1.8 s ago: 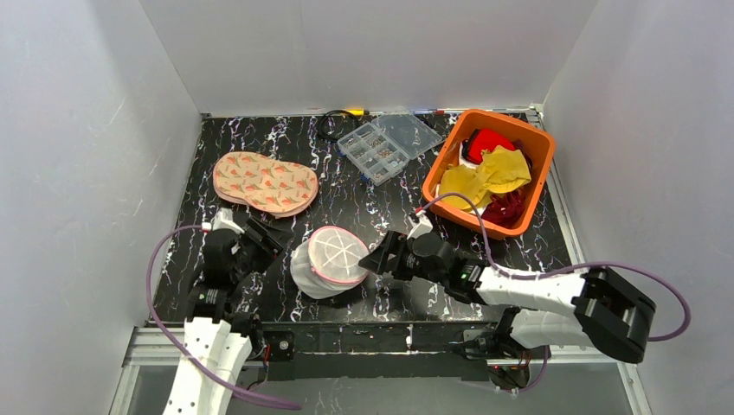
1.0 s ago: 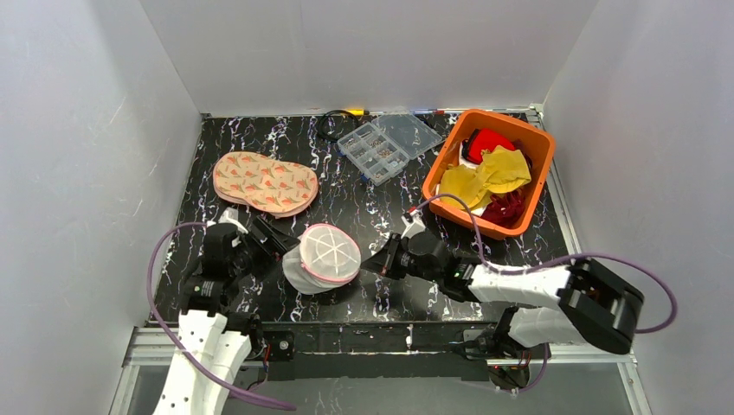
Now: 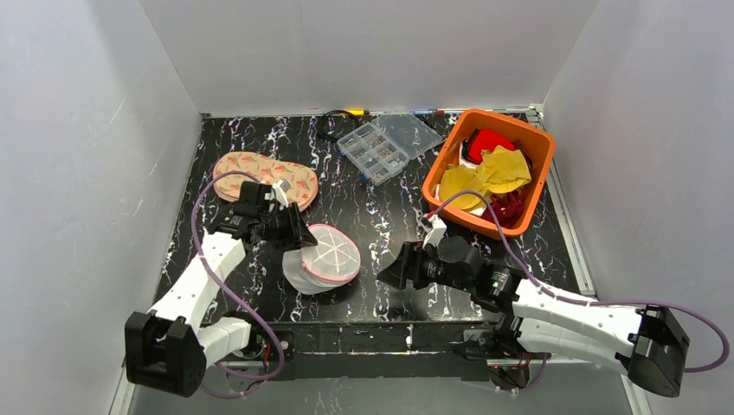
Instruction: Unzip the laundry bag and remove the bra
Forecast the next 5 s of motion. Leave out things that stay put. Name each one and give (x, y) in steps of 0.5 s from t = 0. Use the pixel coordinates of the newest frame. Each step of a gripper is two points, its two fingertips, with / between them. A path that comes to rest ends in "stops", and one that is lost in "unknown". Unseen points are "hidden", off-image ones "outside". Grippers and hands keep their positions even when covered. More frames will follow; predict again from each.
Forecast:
white mesh laundry bag with pink trim: (322, 259) (336, 250) (366, 257) (368, 261) (366, 265) (365, 265) (364, 263) (362, 261) (359, 256) (357, 250) (355, 251)
robot's left gripper: (309, 245)/(316, 242) (330, 232)/(330, 232) (362, 244)/(362, 243) (356, 247)/(356, 246) (342, 261)/(352, 253) (312, 256)/(338, 253) (333, 256)/(348, 255) (346, 251)/(348, 251) (346, 235)/(347, 233) (347, 228)/(347, 227) (342, 235)/(343, 234)
robot's right gripper: (378, 275)/(395, 271) (391, 261)/(411, 257) (398, 250)/(419, 247) (403, 275)/(423, 279) (393, 268)/(410, 275) (393, 270)/(412, 270) (390, 284)/(407, 278) (396, 274)/(412, 266) (382, 257)/(403, 246) (394, 243)/(415, 236) (377, 257)/(395, 250)

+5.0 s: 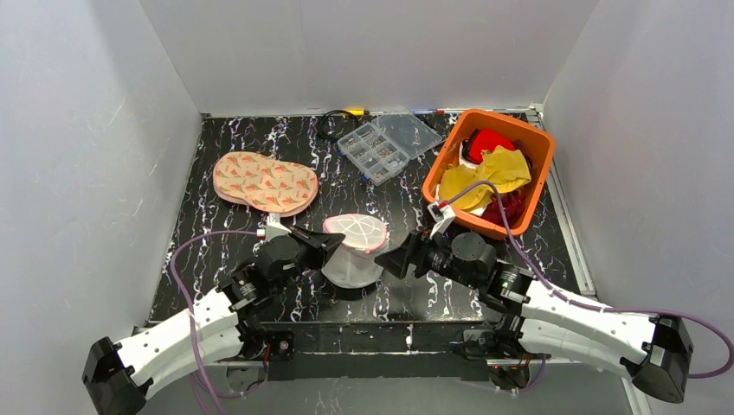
robot's right gripper: (375, 257)/(392, 251) (368, 263)/(383, 255) (362, 263)/(375, 255) (359, 265)/(370, 260) stops

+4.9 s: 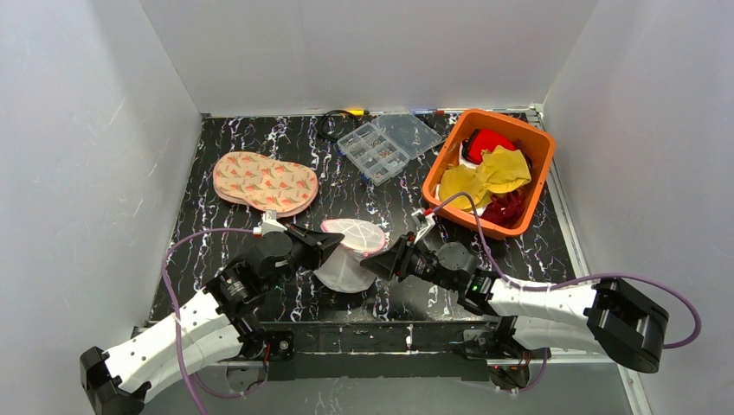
white mesh laundry bag with pink trim: (350, 256) (350, 254) (350, 254) (350, 253) (354, 255) (375, 246) (387, 231) (377, 250) stops
robot's left gripper: (341, 236)/(342, 234) (343, 234)/(343, 232) (343, 234)/(343, 232) (343, 234)/(344, 232) (343, 236)/(344, 234) (369, 235)/(371, 234) (390, 215)/(391, 214) (353, 247)/(367, 241) (344, 277)/(361, 267) (353, 262)/(360, 255) (355, 261)/(361, 256)
robot's right gripper: (361, 260)/(367, 258) (360, 258)/(365, 255) (361, 256)/(364, 255) (363, 254)/(363, 254) (377, 252)/(377, 252) (402, 258)/(402, 258) (403, 262)/(403, 262) (391, 281)/(391, 281) (377, 281)/(377, 281) (371, 280)/(371, 280) (369, 277)/(369, 277)

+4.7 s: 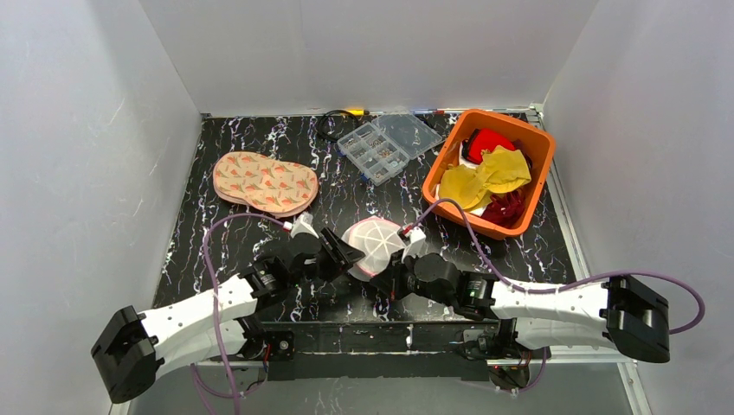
robot's left gripper: (352, 263)/(363, 253) (358, 256)/(360, 255) (355, 248)/(357, 247) (365, 231)/(367, 230) (340, 256)/(358, 248) (350, 278)/(367, 269) (356, 266)/(363, 260) (361, 258)/(362, 257) (352, 253)/(354, 252) (355, 243)/(356, 242) (334, 261)/(356, 247)
robot's right gripper: (371, 279)/(371, 279) (370, 277)/(370, 277) (390, 271)/(390, 271) (402, 269)/(402, 269) (390, 283)/(390, 283) (374, 278)/(374, 278) (372, 278)/(372, 278) (379, 277)/(379, 277) (396, 272)/(396, 272) (406, 270)/(406, 270) (389, 280)/(389, 280)

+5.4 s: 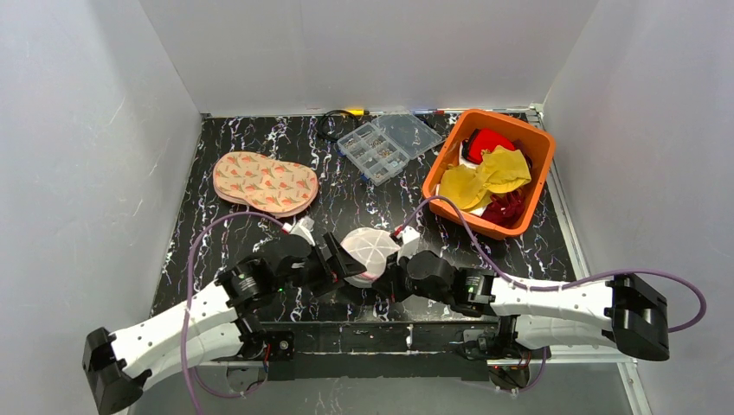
white mesh laundry bag with pink trim: (370, 258) (370, 258) (370, 257) (375, 255) (385, 251) (378, 253) (374, 255) (375, 260) (373, 259) (370, 257) (365, 259)
robot's left gripper: (344, 281)/(364, 266) (352, 270)/(360, 264) (352, 262)/(354, 261) (354, 246)/(355, 245) (348, 252)/(366, 240) (344, 282)/(364, 268) (356, 267)/(366, 259) (358, 254)/(360, 253) (353, 247)/(354, 246) (357, 238)/(358, 236) (336, 262)/(355, 248)
robot's right gripper: (373, 283)/(373, 283) (370, 283)/(370, 283) (380, 278)/(380, 278) (401, 271)/(401, 271) (399, 277)/(399, 277) (380, 280)/(380, 280) (373, 277)/(373, 277) (380, 275)/(380, 275) (399, 268)/(399, 268) (395, 272)/(395, 272) (380, 279)/(380, 279)

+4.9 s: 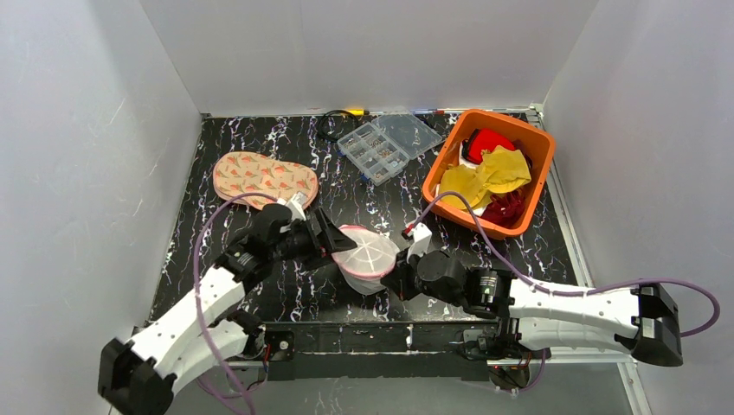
robot's left gripper: (338, 258)/(356, 244) (346, 283)/(369, 268) (346, 269)/(354, 262) (347, 258)/(348, 257) (357, 236)/(358, 235) (340, 257)/(356, 242) (348, 282)/(370, 266) (349, 282)/(370, 262) (352, 267)/(358, 261) stops
robot's right gripper: (382, 279)/(382, 279) (367, 278)/(367, 278) (360, 287)/(360, 287) (372, 278)/(372, 278) (393, 263)/(393, 263) (392, 269)/(392, 269) (375, 274)/(375, 274) (370, 274)/(370, 274) (370, 276)/(370, 276) (381, 273)/(381, 273) (384, 276)/(389, 273)

